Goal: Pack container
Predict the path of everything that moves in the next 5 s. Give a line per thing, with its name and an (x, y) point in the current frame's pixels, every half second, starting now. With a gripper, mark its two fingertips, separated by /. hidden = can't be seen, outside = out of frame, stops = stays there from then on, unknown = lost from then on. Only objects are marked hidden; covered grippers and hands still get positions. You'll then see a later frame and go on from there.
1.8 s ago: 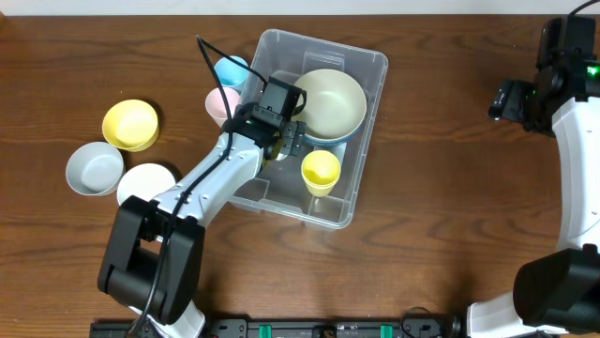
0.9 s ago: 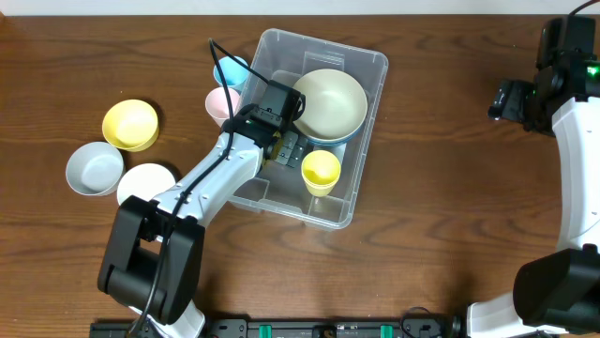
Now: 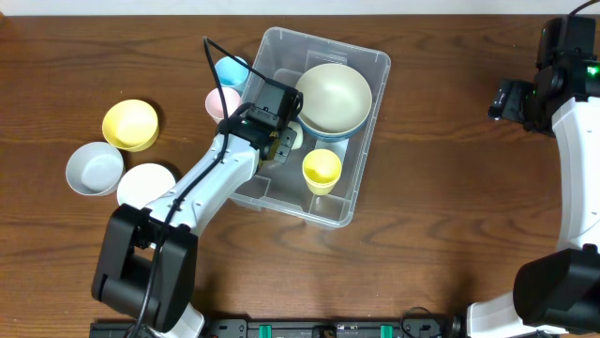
clear plastic bin: (310, 127) (314, 125) (317, 124) (321, 122) stops
large cream bowl: (334, 99) (337, 98) (340, 96) (343, 94) (346, 93) stops
large blue bowl: (333, 107) (336, 106) (339, 105) (342, 103) (345, 102) stops
yellow cup: (322, 171) (324, 170) (328, 168) (331, 166) (335, 165) stops
pale mint cup: (283, 137) (287, 137) (291, 136) (296, 135) (299, 135) (299, 136) (291, 146) (295, 160) (297, 169) (298, 169) (300, 165)
robot's left gripper: (265, 131)/(277, 137) (271, 133)/(278, 137) (277, 135)/(278, 135) (281, 136)/(282, 137) (288, 139)/(289, 139) (290, 138)/(290, 138) (290, 130)/(291, 130) (260, 147)/(284, 146) (275, 162)/(296, 157) (277, 168)/(296, 161) (285, 165)/(303, 157)

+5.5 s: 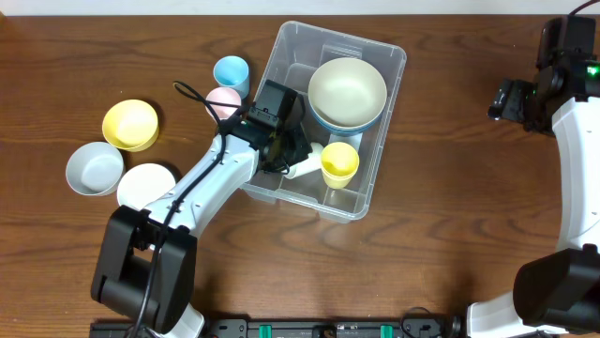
pale mint cup: (302, 161) (299, 159) (293, 162) (290, 163) hidden hidden hidden (303, 161) stops
robot's left gripper: (300, 154)/(306, 151) (308, 150)/(309, 149) (302, 163)/(303, 163) (299, 165)/(300, 165) (310, 170)/(310, 170) (301, 165)/(310, 166) (303, 156)/(312, 158) (300, 152)/(310, 154) (276, 162)/(287, 164) (270, 166)/(280, 168) (273, 180)/(280, 182)

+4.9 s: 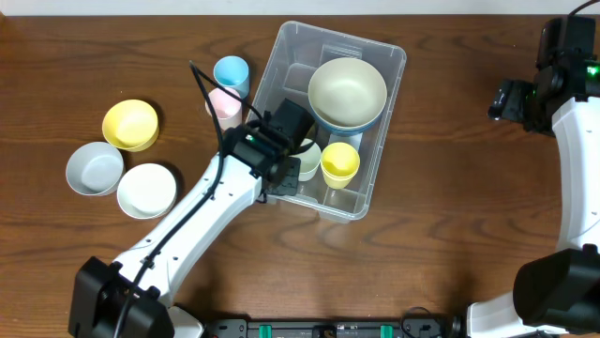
robot's left gripper: (269, 178)/(277, 179) (284, 190)/(291, 192) (286, 197)/(293, 199) (295, 171)/(302, 173) (267, 158)/(287, 158) (273, 164)/(290, 162) (277, 161)/(295, 159) (279, 162)/(296, 160) (283, 163)/(292, 162) (285, 166)/(288, 165) (281, 173)/(284, 173)

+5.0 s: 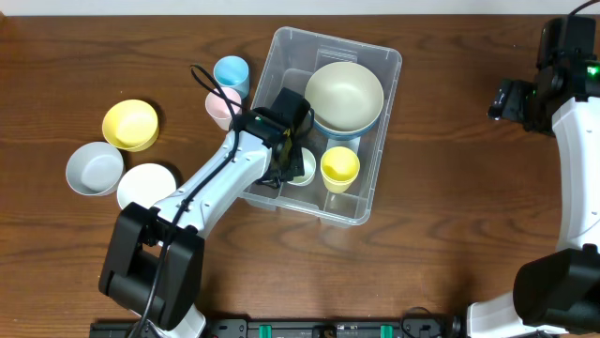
pale mint cup: (298, 166) (298, 168) (298, 173) (296, 177) (295, 177) (295, 177) (295, 177) (295, 177) (295, 177) (295, 177) (300, 180)
robot's left gripper: (281, 173)/(284, 173) (282, 170)/(283, 170) (280, 173)/(281, 173) (275, 177)/(282, 176) (272, 177)/(287, 176) (259, 164)/(281, 164) (212, 133)/(226, 130) (210, 136)/(211, 136) (224, 144)/(225, 144) (228, 147)/(229, 147) (237, 149)/(238, 149)

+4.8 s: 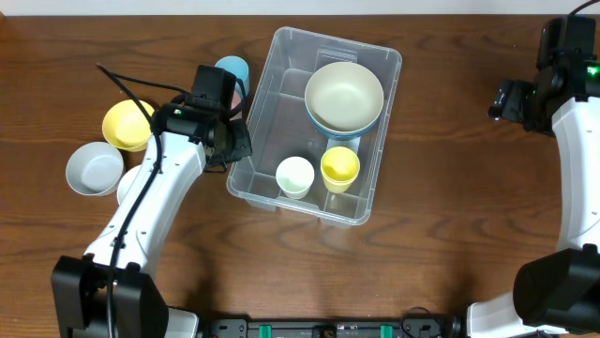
yellow cup: (339, 170) (351, 170) stops
pale mint cup: (295, 177) (307, 183) stops
pink cup: (224, 108) hidden hidden (224, 108) (224, 108) (220, 108) (210, 108) (229, 122) (266, 147) (304, 171) (311, 179)
robot's left gripper: (234, 149)/(235, 148) (247, 152)/(248, 152) (233, 142)/(240, 140) (205, 103)/(218, 93) (208, 115)/(219, 105) (216, 118)/(219, 116) (204, 126)/(205, 125) (209, 134)/(210, 134) (274, 167)/(275, 167) (289, 176)/(290, 176) (281, 166)/(303, 166)

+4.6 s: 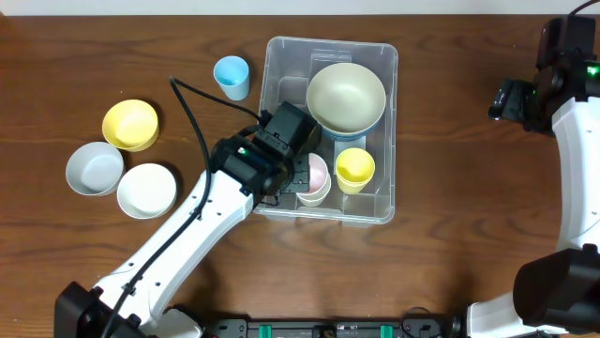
light blue cup: (232, 77) (232, 77) (232, 77) (232, 77) (232, 77) (232, 79) (231, 82) (227, 84) (215, 93) (263, 147) (300, 166)
robot's left gripper: (290, 175)/(291, 175) (275, 160)/(297, 160) (195, 94)/(216, 83) (202, 78)/(219, 67) (213, 83)/(228, 71) (211, 96)/(224, 84) (212, 94)/(217, 89) (214, 91)/(215, 91) (187, 89)/(188, 89) (245, 157)/(246, 157) (283, 166)/(284, 166)

